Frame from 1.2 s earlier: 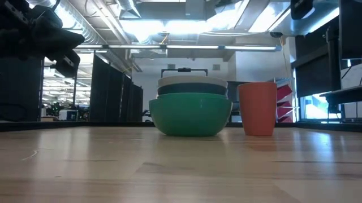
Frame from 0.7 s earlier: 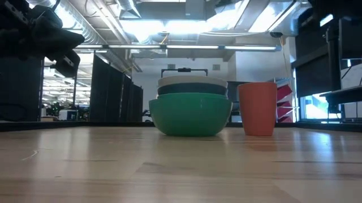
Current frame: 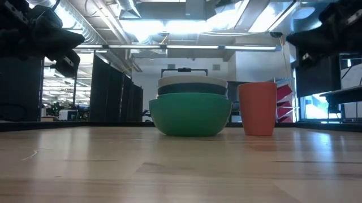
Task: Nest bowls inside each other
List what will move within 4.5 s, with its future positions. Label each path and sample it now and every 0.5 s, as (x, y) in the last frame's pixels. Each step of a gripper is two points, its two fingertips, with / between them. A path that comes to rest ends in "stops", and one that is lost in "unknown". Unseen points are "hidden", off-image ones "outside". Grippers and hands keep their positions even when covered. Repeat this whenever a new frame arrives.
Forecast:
robot's right gripper: (289, 37)/(289, 37) (289, 50)/(289, 50) stops

